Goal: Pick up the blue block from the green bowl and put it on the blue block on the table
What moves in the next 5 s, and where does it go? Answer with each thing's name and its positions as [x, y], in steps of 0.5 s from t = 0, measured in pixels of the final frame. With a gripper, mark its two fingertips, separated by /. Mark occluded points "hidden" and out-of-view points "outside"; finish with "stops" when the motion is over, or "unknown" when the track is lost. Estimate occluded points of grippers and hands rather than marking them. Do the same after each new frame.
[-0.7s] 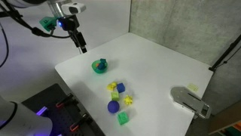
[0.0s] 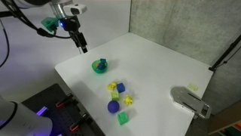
dark blue block: [101, 66] [101, 66] [101, 66] [101, 66] [101, 66] [101, 66] [101, 66] [101, 66] [103, 64] [104, 60] [108, 64]
gripper: [85, 53]/[79, 48] [92, 49]/[85, 44] [97, 47]/[90, 42] [101, 56]/[93, 51] [103, 64]/[96, 59] [104, 68]/[98, 63] [104, 68]/[98, 63] [104, 68]/[100, 64] [105, 66]/[101, 63] [106, 59]/[102, 56] [113, 65]/[109, 62]

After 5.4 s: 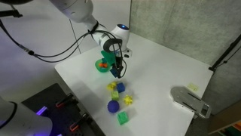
dark blue block: [115, 72] [118, 78] [119, 80] [120, 81] stops
gripper: [117, 74]/[114, 69] [120, 80]/[117, 75] [121, 84]/[118, 78] [121, 84]/[119, 78] [122, 84]/[120, 78] [121, 85]/[119, 79] [123, 85]/[120, 76] [125, 80]/[121, 70] [121, 73]/[115, 64] [117, 68]/[110, 60] [111, 54]/[102, 47]

